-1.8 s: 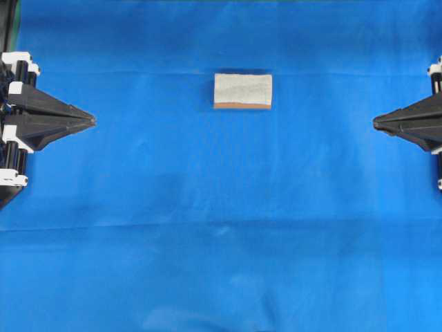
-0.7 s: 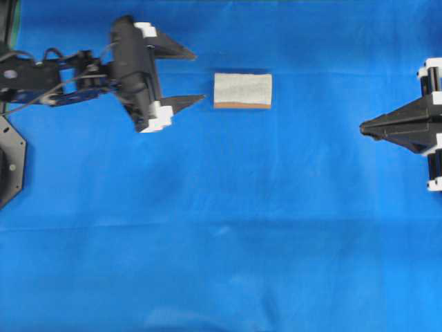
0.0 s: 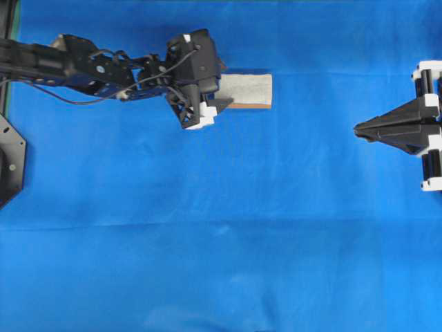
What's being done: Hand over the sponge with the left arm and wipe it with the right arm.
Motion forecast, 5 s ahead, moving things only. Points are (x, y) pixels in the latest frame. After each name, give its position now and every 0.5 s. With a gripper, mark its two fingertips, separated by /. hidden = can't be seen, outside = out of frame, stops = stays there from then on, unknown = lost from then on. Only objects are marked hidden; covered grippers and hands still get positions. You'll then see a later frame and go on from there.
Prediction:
grey and orange sponge: (243, 91) (244, 92) (241, 93) (239, 102) (242, 133) (242, 136) (242, 137) (242, 138) (242, 139) (242, 144) (244, 158)
robot's left gripper: (228, 64)/(236, 107) (233, 69)/(240, 111) (230, 83)/(233, 99) (232, 100)/(234, 118) (232, 127)/(233, 146) (232, 130)/(233, 149) (232, 131)/(233, 150) (231, 132)/(232, 149) (231, 133)/(232, 150) (233, 129)/(233, 150) (201, 106)/(202, 154)
robot's right gripper: (362, 139)/(361, 123) (359, 137)/(358, 121) (358, 137)/(357, 121) (355, 132)/(355, 116) (341, 132)/(341, 117) (291, 156)/(291, 105) (249, 157)/(251, 108) (242, 160)/(244, 114) (242, 156)/(243, 120) (245, 150)/(246, 125) (251, 157)/(251, 133)

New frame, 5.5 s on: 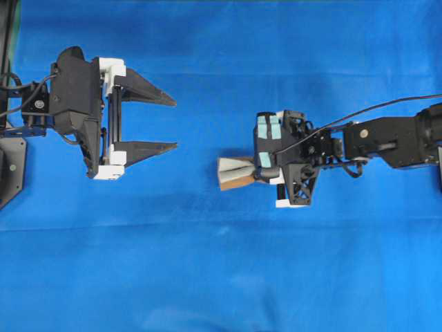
grey and orange sponge: (245, 172) (244, 164) (248, 130) (247, 139) (246, 170) (246, 161) (248, 131) (247, 159) (245, 182) (246, 163) (246, 151)
robot's right gripper: (255, 181)/(253, 158) (252, 181)/(251, 158) (257, 125)/(259, 104) (256, 143)/(258, 122) (258, 204)/(257, 182) (256, 156)/(256, 135) (259, 120)/(261, 100) (255, 188)/(254, 167) (257, 206)/(256, 185) (257, 154)/(258, 134) (254, 154)/(255, 134)

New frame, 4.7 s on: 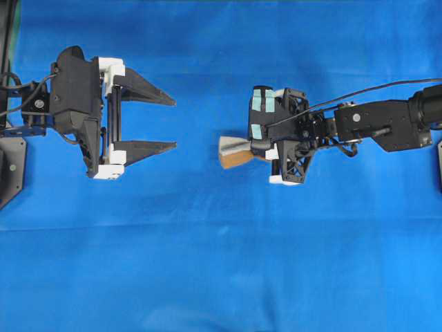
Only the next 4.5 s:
grey and orange sponge: (247, 151) (246, 151) (246, 150) (247, 152) (249, 163) stops
robot's left gripper: (175, 100)/(175, 149) (175, 100)/(175, 149) (175, 100)/(175, 149) (175, 100)/(175, 149) (175, 99)/(175, 149) (156, 92)/(156, 144) (91, 84)/(89, 139) (54, 96)/(50, 149) (53, 100)/(49, 152) (53, 101)/(49, 152)
robot's right gripper: (256, 153)/(257, 133) (254, 154)/(255, 134) (253, 164)/(256, 124) (261, 157)/(264, 110) (273, 150)/(277, 101) (299, 139)/(304, 86) (379, 125)/(386, 68) (401, 135)/(408, 83) (400, 139)/(406, 87) (400, 139)/(406, 87)

